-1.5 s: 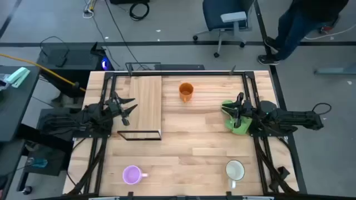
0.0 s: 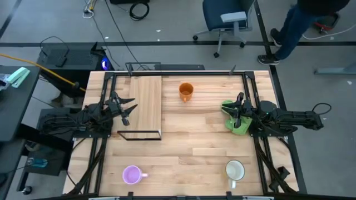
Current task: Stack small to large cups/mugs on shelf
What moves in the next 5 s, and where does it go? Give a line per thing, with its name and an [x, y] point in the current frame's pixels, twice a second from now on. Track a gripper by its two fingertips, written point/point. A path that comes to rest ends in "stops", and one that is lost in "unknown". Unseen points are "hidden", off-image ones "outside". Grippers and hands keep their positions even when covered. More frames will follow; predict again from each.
robot's left gripper: [135, 99]/[137, 104] [135, 99]/[137, 104] [135, 99]/[137, 104] [135, 99]/[137, 104] [135, 99]/[137, 104] [130, 94]/[130, 98] [129, 93]/[130, 98] [129, 96]/[129, 102] [120, 95]/[119, 101] [121, 95]/[121, 101] [116, 104]/[117, 107]

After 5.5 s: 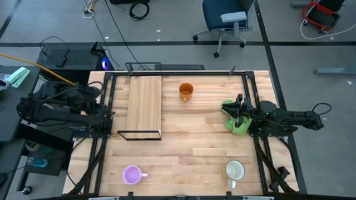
purple mug: [133, 174] [133, 174] [133, 174] [133, 174] [133, 174] [133, 174] [133, 174] [133, 174] [134, 175] [138, 175] [142, 175]
robot's left gripper: [106, 112]/[109, 113] [107, 122]/[110, 123] [116, 140]/[119, 142] [115, 159]/[118, 162] [123, 168]/[126, 171] [124, 169]/[128, 171] [125, 168]/[128, 171] [125, 169]/[128, 171] [127, 168]/[129, 169] [129, 171]/[130, 171] [137, 182]/[137, 182]

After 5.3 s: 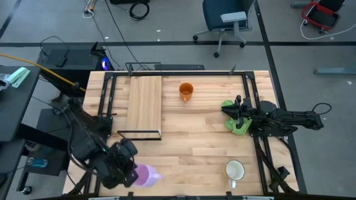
purple mug: [145, 176] [148, 149] [155, 124] [154, 102] [145, 90] [137, 79] [144, 80] [147, 80] [145, 81] stops
robot's left gripper: [137, 166]/[137, 166] [139, 141]/[140, 141] [147, 116]/[147, 116] [147, 91]/[147, 91] [139, 74]/[139, 74] [130, 72]/[130, 72] [137, 73]/[138, 73] [141, 72]/[141, 72] [139, 76]/[139, 76] stops

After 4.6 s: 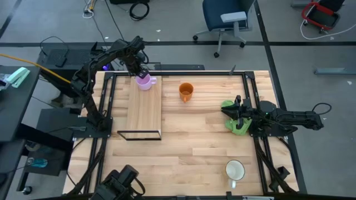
robot's left gripper: [138, 75]/[138, 75] [140, 76]/[140, 76] [139, 76]/[140, 76] [139, 75]/[139, 76] [137, 75]/[138, 76] [137, 75]/[138, 77] [138, 76]/[138, 77] [137, 76]/[138, 77] [137, 75]/[139, 77] [133, 69]/[136, 72] [113, 71]/[116, 72]

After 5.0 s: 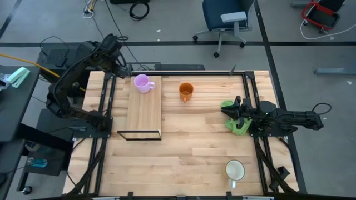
purple mug: [144, 84] [144, 84] [144, 84] [144, 84] [144, 84] [144, 84] [145, 84] [146, 83] [150, 84] [153, 84] [154, 84]
wooden shelf with black frame: [145, 104] [145, 104] [145, 104] [145, 104] [145, 104] [145, 104] [146, 104] [147, 104] [150, 104] [154, 104] [155, 104]
robot's left gripper: [113, 71]/[116, 72] [114, 80]/[115, 80] [119, 84]/[119, 84] [123, 86]/[123, 86] [122, 91]/[122, 91] [123, 98]/[123, 98] [127, 103]/[127, 103] [131, 102]/[131, 102] [135, 102]/[136, 102] [137, 101]/[138, 101] [139, 101]/[139, 101]

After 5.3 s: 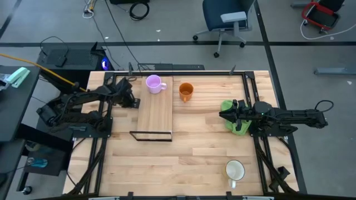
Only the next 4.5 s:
robot's left gripper: [134, 106]/[134, 106] [136, 114]/[136, 114] [142, 111]/[142, 111] [139, 103]/[139, 103] [140, 100]/[141, 100] [144, 94]/[144, 94] [142, 95]/[142, 95] [144, 98]/[144, 98] [143, 97]/[144, 97] [142, 94]/[143, 94]

